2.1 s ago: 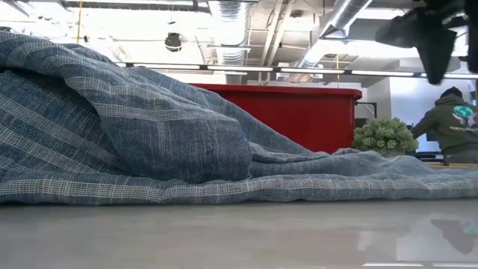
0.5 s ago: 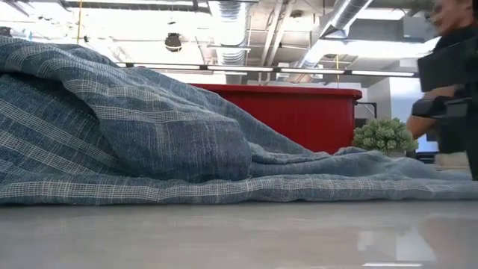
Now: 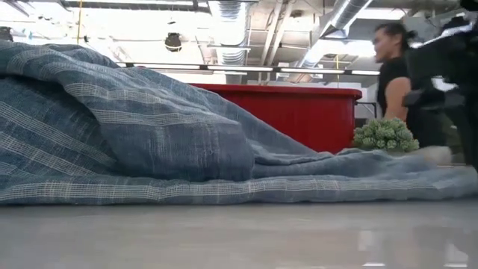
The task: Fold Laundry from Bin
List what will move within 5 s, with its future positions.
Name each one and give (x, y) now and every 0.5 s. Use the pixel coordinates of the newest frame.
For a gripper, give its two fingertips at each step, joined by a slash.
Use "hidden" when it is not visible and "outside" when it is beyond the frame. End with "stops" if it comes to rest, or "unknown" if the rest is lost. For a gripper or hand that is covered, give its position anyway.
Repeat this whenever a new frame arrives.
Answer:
blue striped shirt: (174, 141) (174, 140) (172, 140) (171, 141) (173, 142) (174, 142) (186, 133) (245, 90) (242, 61) (215, 52) (207, 55)

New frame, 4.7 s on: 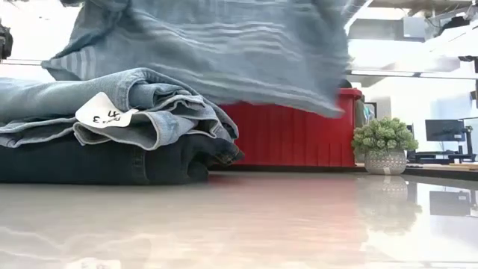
blue striped shirt: (205, 52) (208, 56) (251, 82) (258, 83) (260, 90) (240, 92) (234, 95) (258, 107) (242, 99) (231, 103) (229, 122)
folded light blue jeans: (112, 111) (112, 111) (111, 110) (102, 109) (100, 107) (105, 105) (103, 104) (99, 102) (98, 100) stops
robot's right gripper: outside outside outside outside outside (330, 11)/(330, 11) (354, 35)/(354, 35) outside (416, 58)/(416, 58) (385, 98)/(385, 98) outside/(477, 141)

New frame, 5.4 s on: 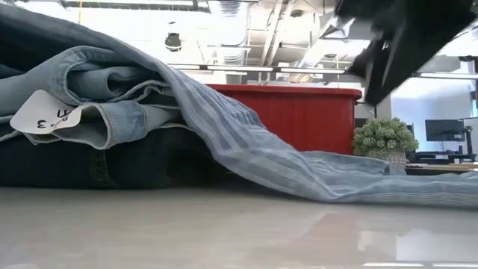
robot's left gripper: outside outside outside outside outside outside (122, 47)/(133, 37) (97, 101)/(111, 97) (76, 139)/(92, 138) (73, 167)/(87, 166) (105, 146)/(105, 146)
robot's right gripper: (398, 71)/(376, 92) (388, 154)/(372, 161) (420, 180)/(397, 182) outside outside/(467, 51) (331, 77)/(334, 86) (311, 120)/(316, 125) (306, 158)/(314, 160) (309, 159)/(319, 160) (315, 172)/(323, 171) (324, 151)/(324, 151)

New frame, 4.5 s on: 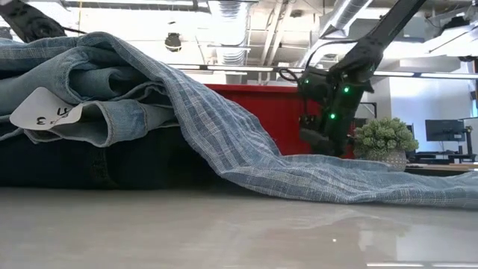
blue striped shirt: (228, 138) (233, 135) (238, 131) (242, 128) (240, 124) (235, 118) (239, 119) (220, 118) stops
robot's left gripper: (73, 167)/(87, 166) (105, 146)/(105, 146) (123, 80)/(123, 80) (93, 69)/(93, 69) (90, 46)/(90, 46) (96, 27)/(96, 27) (48, 12)/(48, 12) outside outside outside (57, 7)/outside
robot's right gripper: (315, 172)/(323, 171) (324, 151)/(324, 151) (331, 114)/(331, 114) (342, 106)/(342, 106) (344, 101)/(344, 101) (339, 98)/(339, 98) (389, 95)/(389, 95) (432, 109)/(427, 116) (354, 68)/(348, 85) (341, 85)/(337, 98) (373, 118)/(377, 132)

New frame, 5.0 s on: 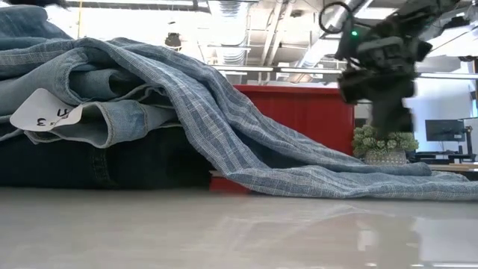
blue striped shirt: (220, 122) (220, 122) (220, 123) (225, 123) (231, 117) (229, 112) stops
folded light blue jeans: (93, 96) (93, 96) (93, 97) (94, 98) (98, 100) (103, 103) stops
robot's left gripper: (57, 7)/outside (129, 50)/(132, 40) (118, 105)/(123, 95) (111, 106)/(116, 96) (134, 60)/(140, 48) (149, 79)/(154, 70) (117, 67)/(119, 54) (102, 89)/(103, 87) (98, 41)/(98, 38) (101, 25)/outside (105, 56)/(99, 26)
robot's right gripper: (373, 118)/(377, 132) (397, 138)/(418, 155) (367, 156)/(395, 182) (341, 184)/(357, 195) (437, 156)/(437, 156) (444, 140)/(448, 140) (418, 115)/(431, 121) (321, 39)/(326, 61) (227, 2)/(225, 29) (158, 19)/(169, 43) (161, 38)/(178, 62)

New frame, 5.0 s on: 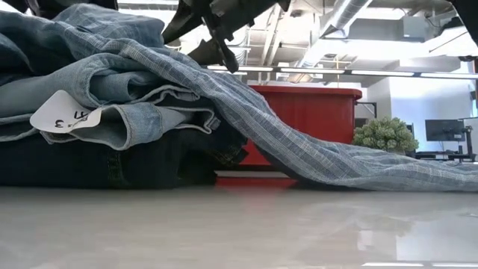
blue striped shirt: (228, 109) (221, 102) (215, 95) (214, 93) (217, 92) (219, 90) (220, 92) (226, 103) stops
robot's left gripper: (105, 56)/(99, 26) (106, 26)/(102, 10) outside outside outside outside (58, 7)/(58, 7) (47, 39)/(47, 39) stops
robot's right gripper: (161, 38)/(178, 62) (160, 47)/(172, 63) outside outside/(203, 35) outside/(193, 46) (173, 7)/(174, 11) (209, 41)/(210, 41) (187, 32)/(198, 52) (200, 47)/(221, 78) (201, 48)/(221, 77) (186, 60)/(207, 89)

